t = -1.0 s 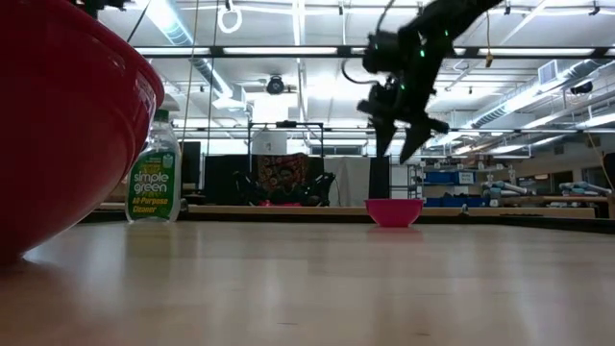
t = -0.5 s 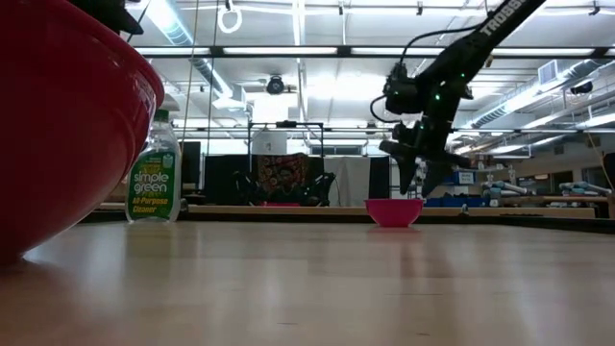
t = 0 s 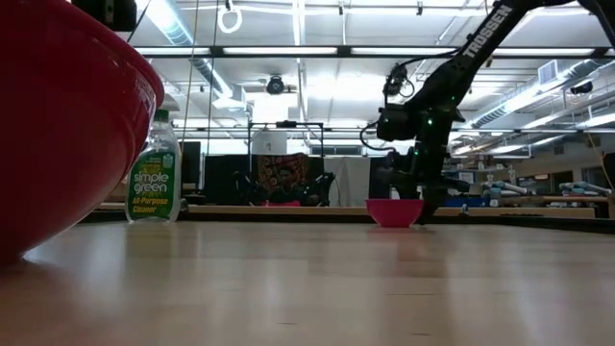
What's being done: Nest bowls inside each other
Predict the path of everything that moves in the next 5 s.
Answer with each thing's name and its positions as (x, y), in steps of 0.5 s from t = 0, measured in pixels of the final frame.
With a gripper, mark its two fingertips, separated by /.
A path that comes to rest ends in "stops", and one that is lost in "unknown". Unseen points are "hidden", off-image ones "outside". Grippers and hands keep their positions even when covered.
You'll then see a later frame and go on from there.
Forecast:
small pink bowl: (394, 212) (360, 184) (321, 128) (314, 112) (310, 107) (294, 106) (254, 49) hidden hidden hidden hidden
robot's left gripper: outside (197, 47)/(206, 20) (256, 89)/(277, 51) (267, 127)/(294, 92) (287, 115)/(298, 100) (283, 118)/(293, 105) (277, 117)/(281, 112) (125, 11)/(125, 7) outside outside outside
robot's right gripper: (406, 226)/(421, 226) (384, 203)/(386, 204) (335, 141)/(338, 142) (333, 130)/(336, 132) (330, 126)/(335, 129) (306, 99)/(331, 124) (334, 37)/(356, 71) outside/(390, 23) outside/(366, 29) outside/(361, 17) outside/(364, 9)

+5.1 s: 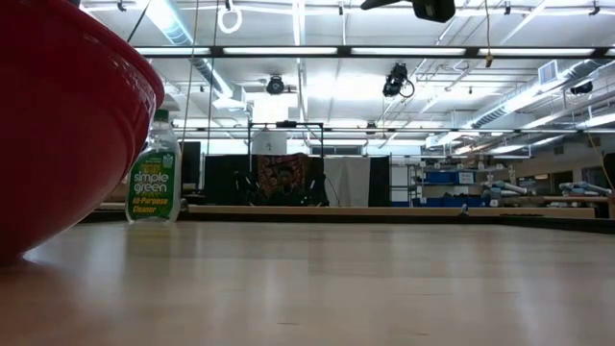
robot's left gripper: outside outside outside outside (152, 23)/(152, 23) (158, 43)/(158, 43) (163, 76)/(163, 76) (161, 109)/(161, 109) (160, 117)/(160, 117) stops
robot's right gripper: outside/(364, 9) outside/(365, 8) outside/(420, 18) outside (474, 20)/(472, 34) (469, 65)/(467, 77) (466, 77)/(465, 88) (472, 65)/(470, 77) (524, 57)/(511, 67) stops

